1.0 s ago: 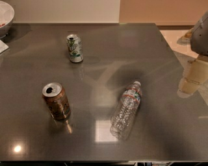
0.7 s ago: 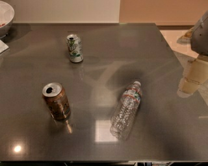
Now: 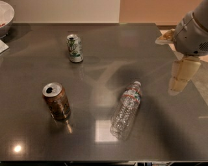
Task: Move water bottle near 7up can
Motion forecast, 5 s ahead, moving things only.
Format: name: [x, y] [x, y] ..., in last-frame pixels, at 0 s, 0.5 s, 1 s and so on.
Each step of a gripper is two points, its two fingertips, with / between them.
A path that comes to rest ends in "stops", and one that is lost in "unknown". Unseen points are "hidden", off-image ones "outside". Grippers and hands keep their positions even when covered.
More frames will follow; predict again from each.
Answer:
clear plastic water bottle: [126, 111] [126, 111] [126, 111] [126, 111] [125, 109] [125, 108] [123, 103] [117, 88] [106, 73] [96, 64] [89, 58]
robot gripper: [156, 42]/[172, 94] [139, 53]/[165, 99] [121, 63]/[158, 105] [111, 73]/[151, 109] [114, 83]/[146, 109] [117, 92]/[141, 109] [120, 91]/[137, 105] [116, 78]/[130, 90] [107, 65]/[119, 76] [98, 57]/[106, 68] [92, 54]/[98, 64]

